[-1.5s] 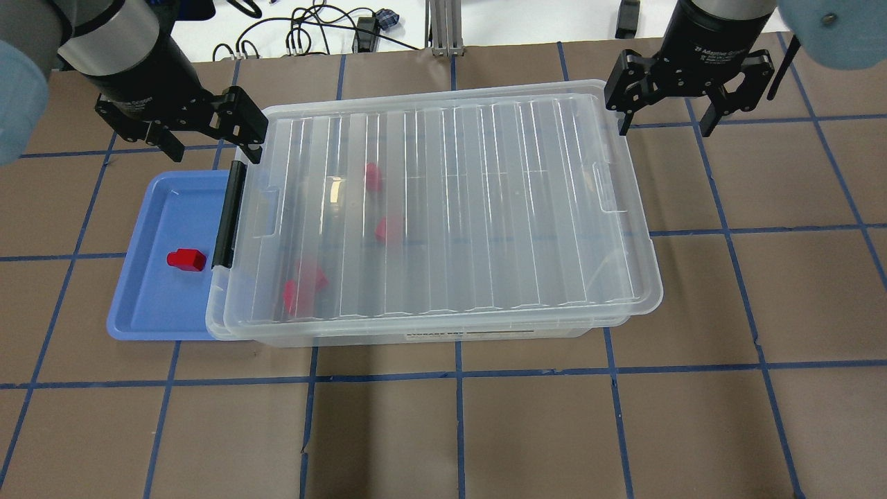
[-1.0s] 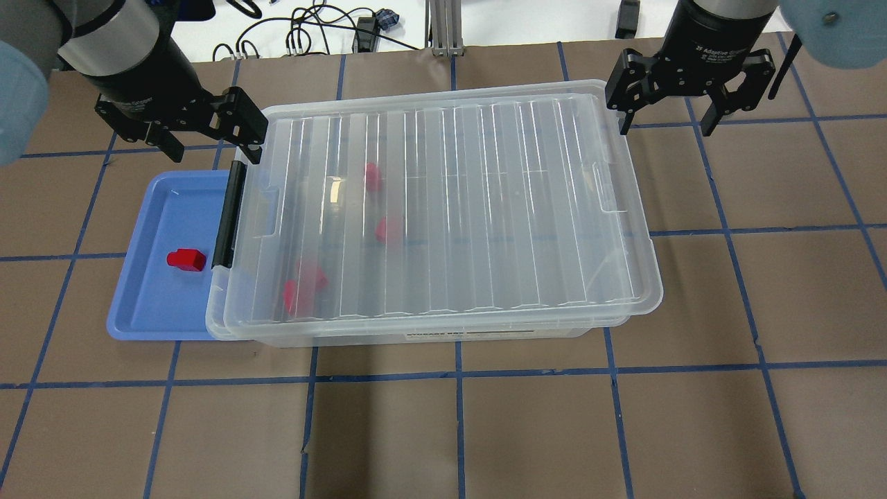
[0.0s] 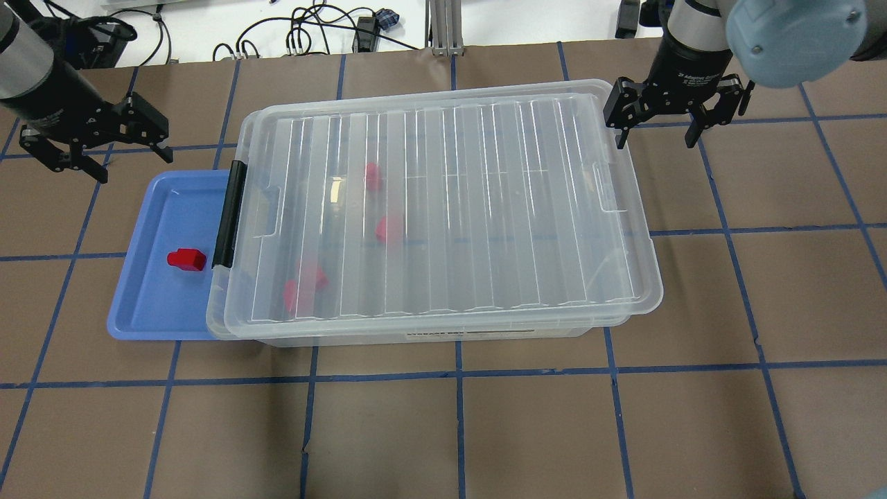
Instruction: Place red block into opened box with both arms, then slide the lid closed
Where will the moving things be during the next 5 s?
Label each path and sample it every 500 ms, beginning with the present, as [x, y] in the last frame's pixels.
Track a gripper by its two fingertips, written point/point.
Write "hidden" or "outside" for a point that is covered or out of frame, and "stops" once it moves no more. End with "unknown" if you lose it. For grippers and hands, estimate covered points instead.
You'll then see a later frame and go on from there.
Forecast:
red block: [186, 259] [186, 259] [186, 259] [186, 259] [187, 259] [189, 259] [191, 259] [174, 238] [155, 216] [192, 174] [272, 190]
clear plastic lid: [438, 208] [443, 208] [449, 208] [454, 208] [482, 206] [510, 204] [539, 203] stops
robot's left gripper: [109, 181]/[168, 161] [124, 216]/[174, 194] [155, 251]/[200, 228] [162, 260]/[206, 239] [169, 263]/[208, 244] [173, 262]/[207, 245] [176, 266]/[210, 249] [181, 263]/[199, 254] [152, 231]/[170, 224] [190, 162]/[211, 157] [270, 187]/[291, 185]
robot's right gripper: [621, 146]/[685, 145] [617, 156]/[677, 152] [619, 168]/[678, 164] [637, 168]/[696, 166] [655, 163]/[715, 163] [682, 158]/[742, 157] [714, 154]/[774, 152] [732, 152]/[793, 149] [740, 149]/[802, 146] [727, 155]/[786, 152] [718, 161]/[776, 159]

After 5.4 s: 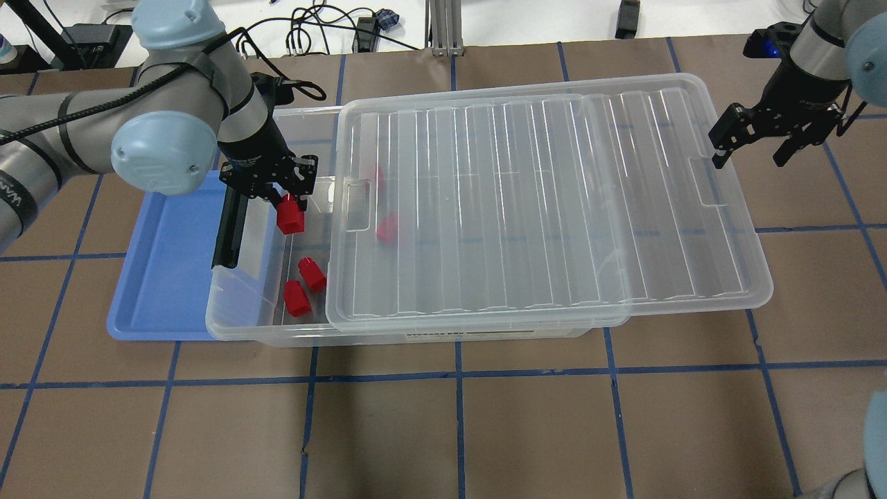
red block: [290, 215] [295, 221] [300, 230] [307, 231] [318, 238] stops
clear plastic lid: [545, 201] [551, 201] [555, 201] [562, 201] stops
robot's left gripper: [284, 207]/[303, 206] [289, 214]/[308, 212] [294, 223]/[312, 222] [301, 225]/[319, 224] [301, 226]/[327, 224] [281, 202]/[330, 199] [259, 167]/[314, 164] [219, 125]/[285, 121] [204, 136]/[274, 132] [201, 140]/[271, 136] [200, 143]/[270, 140]
robot's right gripper: [717, 164]/[774, 162] [724, 161]/[780, 157] [727, 161]/[784, 156] [733, 160]/[790, 154] [735, 159]/[793, 152] [742, 147]/[801, 140] [755, 131]/[819, 123] [768, 128]/[836, 121] [770, 134]/[839, 128] [765, 150]/[832, 145] [779, 166]/[845, 163]

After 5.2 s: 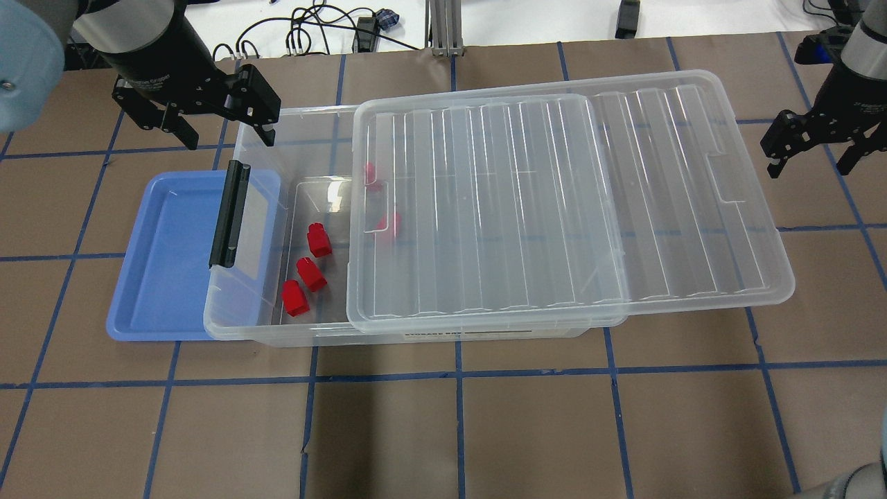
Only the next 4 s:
clear plastic lid: [565, 201] [564, 201] [557, 201] [529, 202] [492, 205] [461, 208] [447, 209] stops
robot's right gripper: [774, 173]/[839, 170] [768, 177]/[832, 174] [750, 174]/[812, 174] [723, 176]/[785, 176] [685, 175]/[747, 177] [656, 174]/[717, 179] [640, 177]/[701, 181] [646, 159]/[708, 163] [646, 121]/[717, 127]

